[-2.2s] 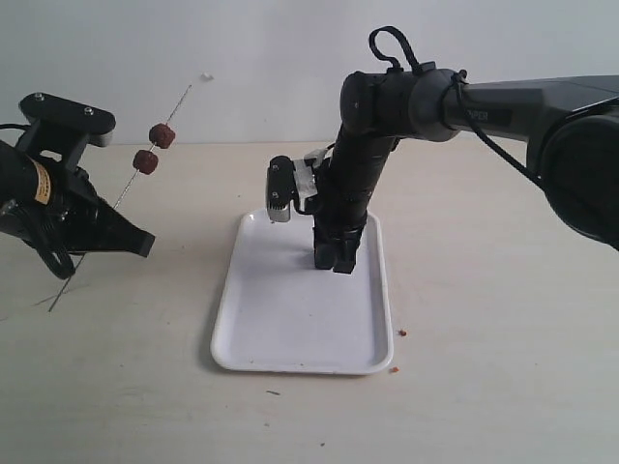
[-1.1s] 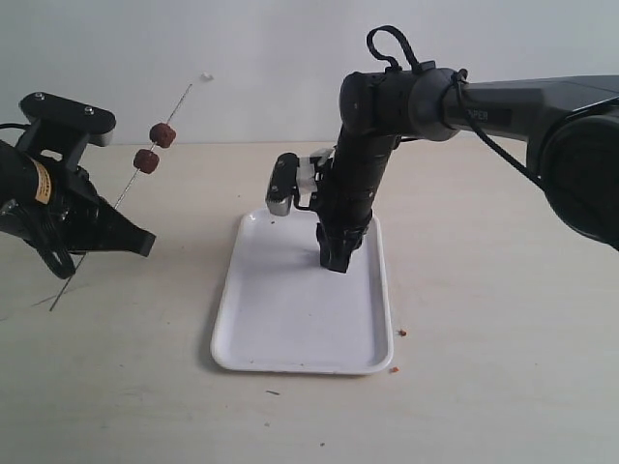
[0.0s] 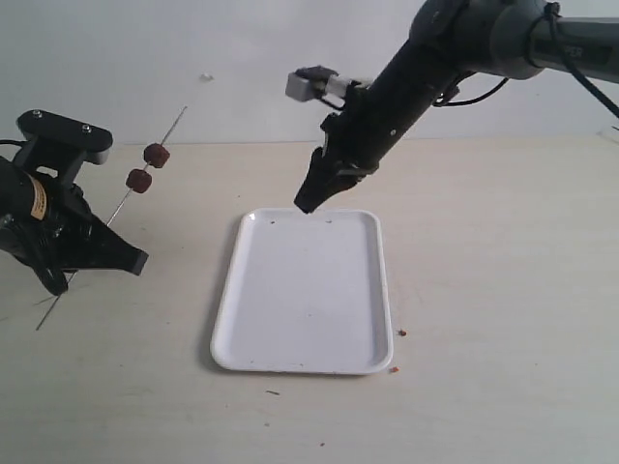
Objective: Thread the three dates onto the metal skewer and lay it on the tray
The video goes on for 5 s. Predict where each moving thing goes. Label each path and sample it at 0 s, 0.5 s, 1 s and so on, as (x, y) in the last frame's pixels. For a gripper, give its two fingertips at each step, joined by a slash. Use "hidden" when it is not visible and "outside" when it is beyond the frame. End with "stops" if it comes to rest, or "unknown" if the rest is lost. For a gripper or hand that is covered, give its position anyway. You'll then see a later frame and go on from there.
thin metal skewer: (111, 218) (121, 221) (131, 225) (202, 209) (227, 190) (230, 183) (231, 183) (230, 187) (229, 194) (229, 193) (235, 179)
dark red date: (138, 181) (150, 185) (161, 190) (234, 186) (252, 174) (256, 166) (256, 165) (254, 170) (253, 176) (253, 174) (257, 160)
dark red date: (156, 156) (168, 160) (180, 165) (261, 163) (279, 153) (284, 145) (284, 143) (282, 147) (281, 153) (279, 150) (278, 139)
dark red date: hidden hidden hidden (348, 112) (351, 97) (350, 98) (343, 99) (332, 107) (323, 117) (314, 118) (301, 118)
robot's left gripper: (97, 253)/(99, 254) (101, 267)/(104, 268) (113, 263)/(116, 264) (171, 236)/(173, 238) (190, 222)/(191, 224) (193, 218)/(195, 219) (193, 217)/(195, 219) (200, 222)/(202, 224) (195, 231)/(197, 233) (196, 232)/(197, 234) (207, 211)/(208, 213)
robot's right gripper: (300, 206)/(307, 201) (284, 105)/(292, 112) (301, 80)/(307, 89) (341, 129)/(349, 134) (340, 95)/(348, 101) (340, 95)/(348, 101) (327, 98)/(336, 104) (321, 106)/(330, 111) (306, 122)/(315, 126) (301, 125)/(311, 129) (289, 120)/(299, 125)

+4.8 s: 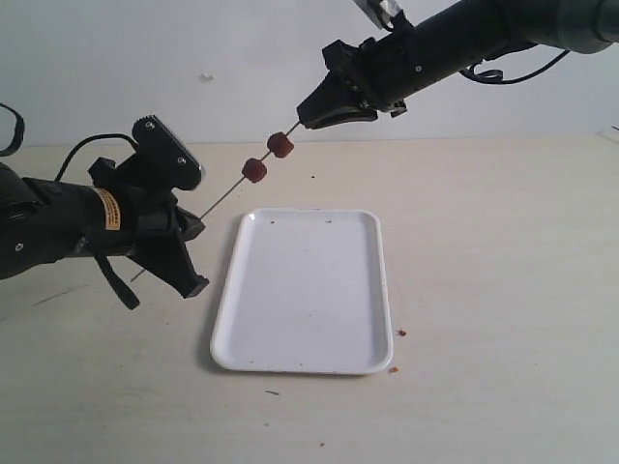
thin metal skewer: (231, 188) (240, 164) (247, 157) (245, 160) (246, 172) (254, 183) (261, 195) (278, 237) (273, 246) (280, 270) (288, 278)
dark red date: (254, 170) (260, 145) (254, 150) (253, 155) (250, 172) (258, 180) (267, 188) (284, 224) hidden hidden hidden
dark red date: (280, 145) (277, 130) (273, 133) (272, 138) (269, 158) (274, 164) (279, 170) (292, 211) hidden hidden hidden
dark red date: (309, 117) (290, 119) (286, 121) (297, 112) (298, 132) (298, 137) (299, 141) (305, 186) (291, 198) (297, 223) (300, 231)
robot's left gripper: (202, 225)/(203, 227) (213, 197)/(214, 198) (219, 185)/(221, 187) (218, 188)/(220, 190) (215, 203)/(217, 205) (211, 209)/(213, 210) (226, 230)/(228, 231) (279, 262)/(281, 262) (268, 272)/(270, 272) (281, 303)/(287, 303) (265, 307)/(303, 305)
robot's right gripper: (295, 121)/(304, 125) (277, 118)/(294, 129) (277, 120)/(311, 139) (287, 114)/(320, 135) (286, 108)/(319, 130) (319, 83)/(350, 105) (367, 94)/(404, 111) (385, 107)/(398, 112) (410, 71)/(410, 71) (417, 61)/(418, 61) (417, 61)/(418, 61)

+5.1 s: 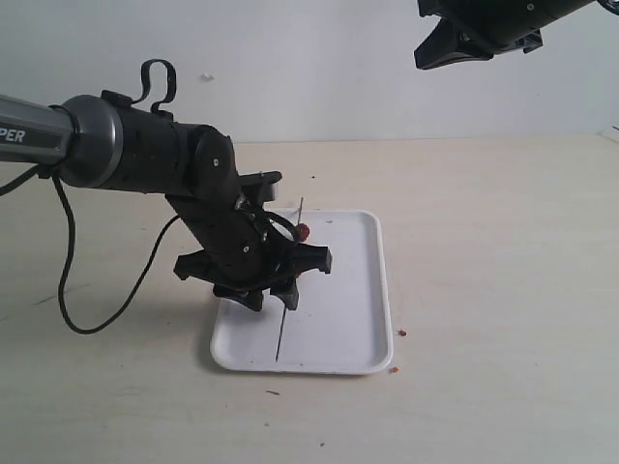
thin metal skewer: (289, 278) (279, 285) stops
robot's left gripper: (265, 307)/(303, 306) (274, 304)/(312, 306) (242, 249)/(275, 254) (101, 158)/(102, 158) outside outside outside outside outside outside outside
robot's right gripper: (417, 61)/(418, 61) (417, 61)/(418, 61) (427, 72)/(427, 72) (496, 20)/(497, 20) outside outside outside outside outside stops

